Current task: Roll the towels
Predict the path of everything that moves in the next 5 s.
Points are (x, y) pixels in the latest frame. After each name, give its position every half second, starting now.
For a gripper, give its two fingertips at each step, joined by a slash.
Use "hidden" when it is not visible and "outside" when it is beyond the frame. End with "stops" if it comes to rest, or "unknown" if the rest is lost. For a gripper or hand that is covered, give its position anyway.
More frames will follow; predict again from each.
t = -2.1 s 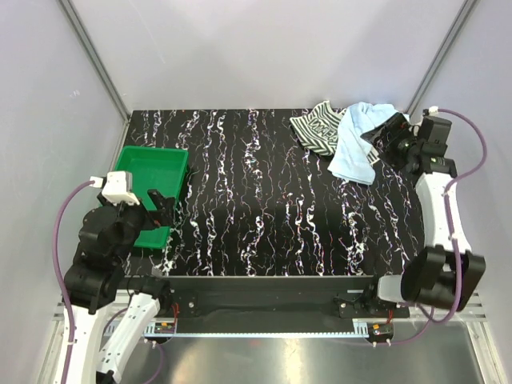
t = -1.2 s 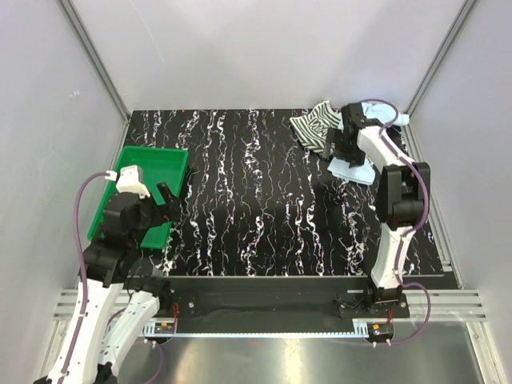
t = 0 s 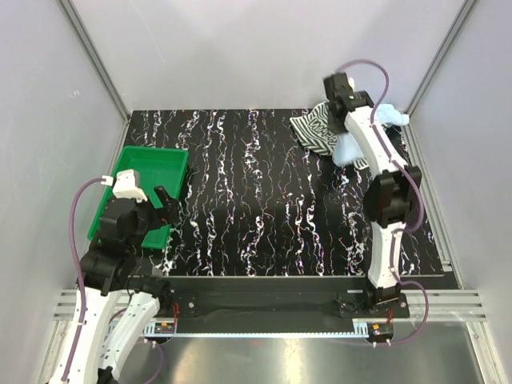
light blue towel: (362, 133) (337, 149) (330, 176) (330, 176) (329, 176) (324, 173) (311, 173) (294, 186) (300, 202) (306, 205) (302, 205)
green and white striped towel: (336, 133) (336, 134) (336, 134) (336, 134) (336, 134) (336, 134) (330, 141) (313, 158) (306, 167) (309, 168) (301, 163)
robot's left gripper: (147, 206)/(177, 200) (147, 206)/(177, 200) (162, 208)/(191, 205) (159, 209)/(189, 206) (158, 209)/(188, 206) (158, 208)/(188, 206) (158, 208)/(188, 206) (156, 208)/(186, 205) (178, 189)/(207, 187) (252, 166)/(277, 167) (267, 167)/(267, 167)
robot's right gripper: (339, 133)/(339, 133) (277, 208)/(300, 200) (280, 208)/(303, 204) (273, 234)/(285, 230) (276, 234)/(282, 232) (279, 228)/(279, 228) (241, 182)/(241, 182) (238, 172)/(238, 172) (338, 189)/(338, 189) (344, 206)/(344, 206) (346, 209)/(346, 209)

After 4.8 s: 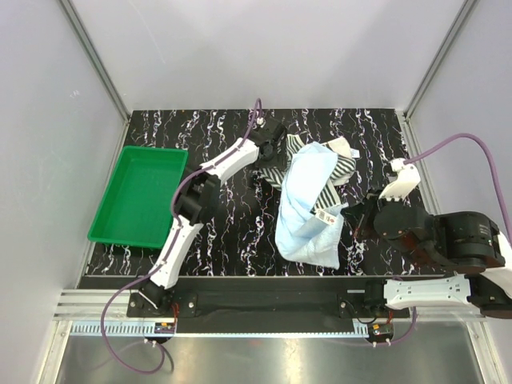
light blue towel: (306, 208) (292, 200) (288, 213) (285, 225) (284, 229) (284, 229) stops
green and white striped towel: (308, 168) (285, 153) (226, 141) (166, 128) (153, 126) stops
robot's left gripper: (258, 169)/(280, 169) (242, 141)/(242, 141) (166, 101)/(190, 90) (204, 147)/(226, 143) (224, 174)/(243, 173) (225, 182)/(242, 181) (226, 193)/(237, 192) (226, 195)/(238, 195) (222, 198)/(233, 199) (221, 198)/(235, 199) (218, 199)/(230, 199)
robot's right gripper: (343, 210)/(343, 210) (347, 207)/(347, 207) (355, 206)/(355, 206) (350, 210)/(350, 210) (347, 216)/(347, 216) (346, 219)/(346, 219) (345, 220)/(345, 220) (343, 221)/(343, 221) stops

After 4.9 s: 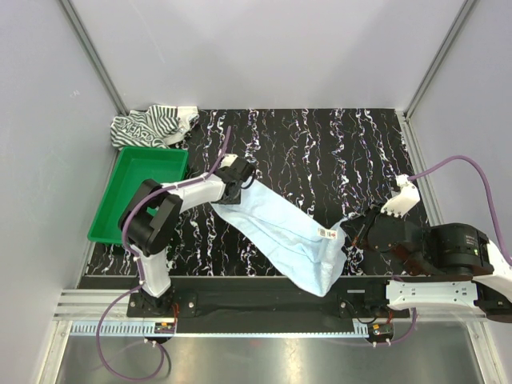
light blue towel: (285, 233) (285, 234) (285, 234) (282, 236) (272, 233) (270, 231) (272, 232) (277, 229) (288, 222) (298, 214) (303, 210)
robot's left gripper: (218, 200)/(230, 200) (223, 199)/(228, 199) (225, 199)/(225, 199) (220, 186)/(220, 186) (211, 178)/(217, 177) (186, 206)/(203, 202) (191, 207)/(201, 203) (199, 203)/(199, 203) (194, 199)/(194, 199) (196, 200)/(196, 200) (203, 196)/(203, 196)
robot's right gripper: (342, 224)/(342, 224) (342, 224)/(342, 224) (340, 228)/(340, 228) (338, 228)/(338, 228) (336, 228)/(336, 228) (335, 236)/(335, 236) (339, 230)/(339, 230) (376, 196)/(376, 196) (379, 148)/(399, 164) (373, 201)/(393, 219) (361, 219)/(376, 236)

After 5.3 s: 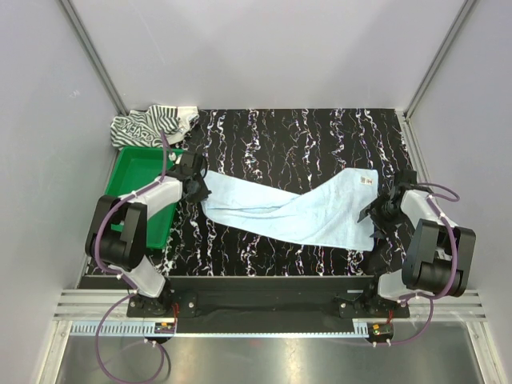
light blue towel: (303, 210) (302, 210) (298, 194) (292, 195) (291, 217) (289, 217) (291, 206) (292, 196) stops
robot's left gripper: (204, 198)/(204, 198) (204, 199)/(204, 199) (196, 186)/(196, 186) (160, 173)/(160, 173) (158, 175)/(158, 175) (218, 164)/(218, 164) (200, 150)/(220, 138) (197, 177)/(221, 169) (191, 197)/(215, 189) (201, 195)/(204, 194) (198, 210)/(198, 210)
robot's right gripper: (360, 222)/(371, 235) (355, 232)/(356, 234) (375, 185)/(375, 185) (421, 168)/(421, 168) (420, 183)/(420, 183) (372, 175)/(372, 175) (366, 137)/(384, 152) (391, 188)/(409, 208) (381, 206)/(397, 225) (380, 222)/(380, 222) (392, 203)/(392, 203)

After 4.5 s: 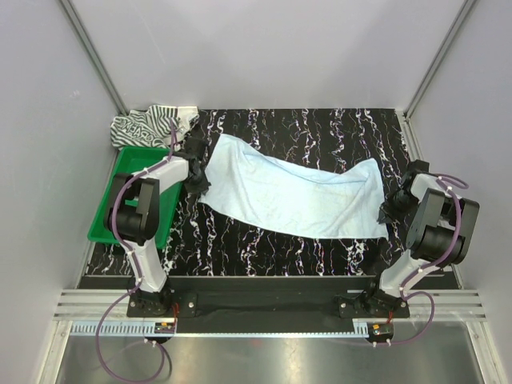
robot's left gripper: (201, 195)/(204, 194) (198, 210)/(198, 210) (196, 218)/(200, 216) (189, 223)/(204, 216) (188, 232)/(200, 227) (195, 223)/(195, 223) (199, 217)/(199, 217) (200, 216)/(200, 216) (202, 220)/(202, 220) (197, 230)/(197, 230) (196, 208)/(196, 208)
robot's right gripper: (380, 222)/(380, 222) (392, 202)/(392, 202) (386, 210)/(396, 222) (390, 184)/(407, 206) (382, 190)/(399, 211) (380, 193)/(397, 214) (388, 218)/(400, 241) (397, 235)/(398, 237) (402, 223)/(402, 223) (402, 215)/(402, 215) (405, 203)/(405, 203)

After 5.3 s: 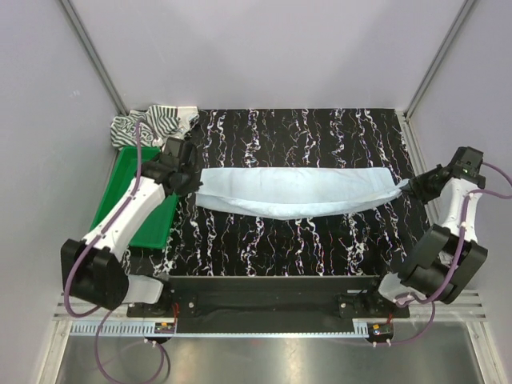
light blue towel: (294, 190) (295, 190) (295, 185) (293, 180) (292, 178) (292, 178) (292, 178) (292, 177) (293, 176) (294, 174) (288, 173)
robot's left gripper: (196, 188)/(196, 188) (201, 175)/(201, 175) (199, 165)/(199, 165) (200, 162)/(200, 162) (178, 160)/(202, 149) (201, 192)/(226, 187) (192, 188)/(220, 188) (180, 187)/(209, 187) (180, 187)/(209, 187) (185, 188)/(213, 189) (179, 194)/(208, 194)
robot's right gripper: (402, 189)/(402, 189) (387, 182)/(387, 182) (390, 173)/(390, 173) (381, 163)/(390, 179) (389, 160)/(402, 181) (383, 188)/(394, 203) (388, 191)/(394, 201) (388, 185)/(393, 194) (388, 181)/(388, 181) (393, 172)/(393, 172) (331, 124)/(331, 124)

